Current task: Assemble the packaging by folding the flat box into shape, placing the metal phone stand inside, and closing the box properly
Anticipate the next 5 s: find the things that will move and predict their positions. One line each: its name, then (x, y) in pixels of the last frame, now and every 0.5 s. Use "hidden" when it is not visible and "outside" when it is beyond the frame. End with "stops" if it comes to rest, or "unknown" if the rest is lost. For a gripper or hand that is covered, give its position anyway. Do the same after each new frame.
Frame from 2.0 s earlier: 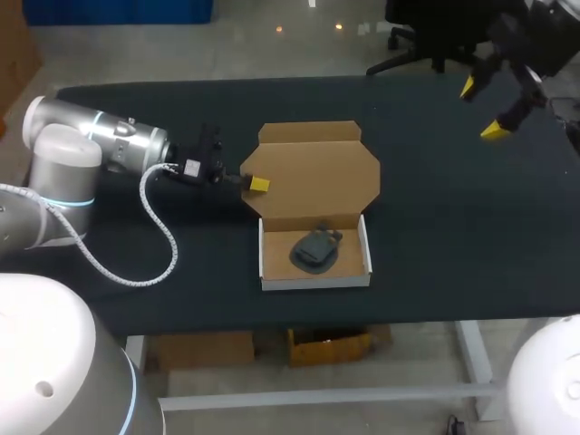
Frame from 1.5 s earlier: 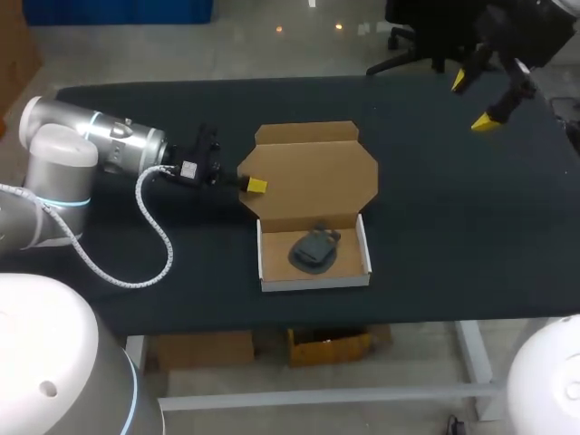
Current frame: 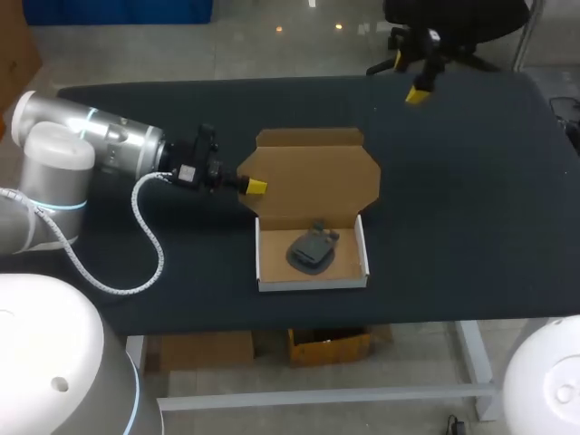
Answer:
white cardboard box: (310, 208) (310, 213) (311, 218) (311, 221) stops
robot's left gripper: (259, 184) (259, 193) (258, 196) stops
robot's right gripper: (407, 79) (400, 79) (389, 81) (379, 90) (372, 92) (370, 94) (365, 91) (351, 94) (352, 95) (352, 100) (336, 107)

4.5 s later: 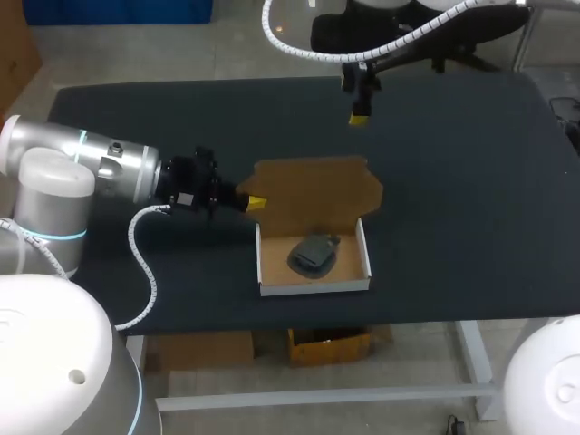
robot's right gripper: (352, 100) (336, 107) (327, 116) (328, 123) (322, 131) (318, 138) (315, 145) (313, 156) (310, 163) (310, 169) (310, 174)

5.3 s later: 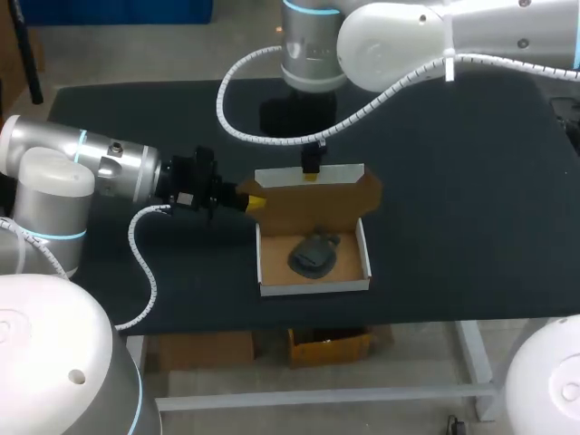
white cardboard box: (312, 227) (312, 227) (312, 227) (312, 227) (312, 227) (311, 227) (312, 238) (313, 247) (315, 252) stops
robot's left gripper: (258, 198) (259, 199) (259, 199) (259, 199) (259, 199) (258, 198) (260, 204) (260, 214) (263, 220) stops
robot's right gripper: (309, 173) (306, 163) (315, 131) (329, 123) (337, 118) (341, 119) (349, 130) (362, 142) (362, 149) (361, 154) (372, 169)

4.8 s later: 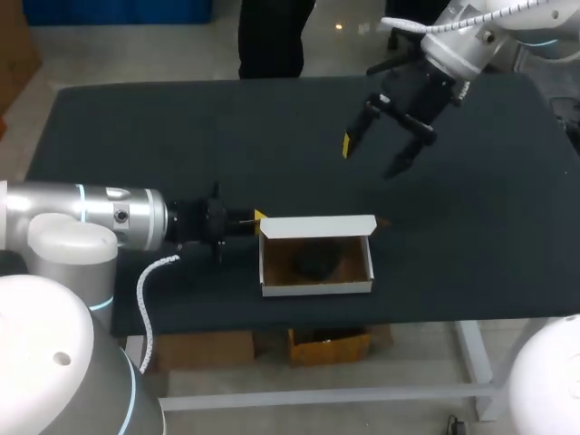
robot's left gripper: (263, 222) (263, 223) (264, 225) (264, 228) (265, 231) (265, 234) (265, 236) (266, 237) (256, 234) (232, 237) (208, 215)
robot's right gripper: (372, 163) (369, 170) (365, 169) (371, 195) (370, 205) (370, 217) (375, 226) (373, 232) (373, 234) stops

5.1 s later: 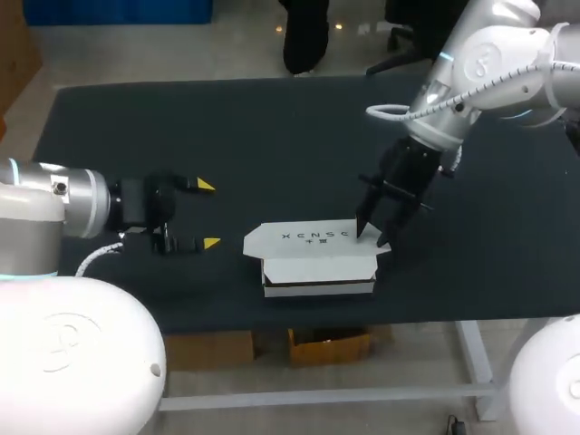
robot's left gripper: (208, 213) (215, 210) (222, 209) (239, 204) (249, 198) (255, 209) (263, 208) (266, 218) (259, 229) (261, 239) (262, 243)

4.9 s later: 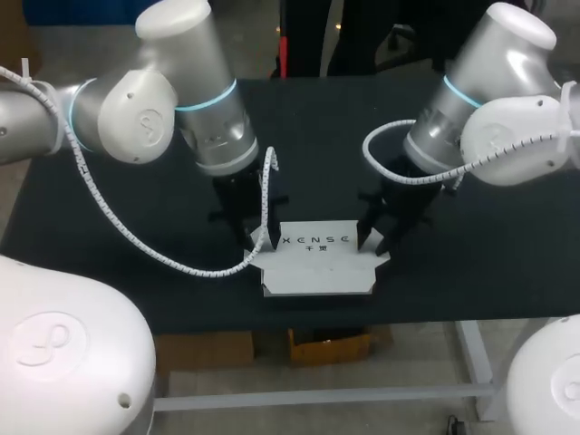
robot's left gripper: (262, 242) (261, 248) (262, 249) (263, 249) (263, 249) (262, 250) (263, 253) (261, 256) (258, 261) stops

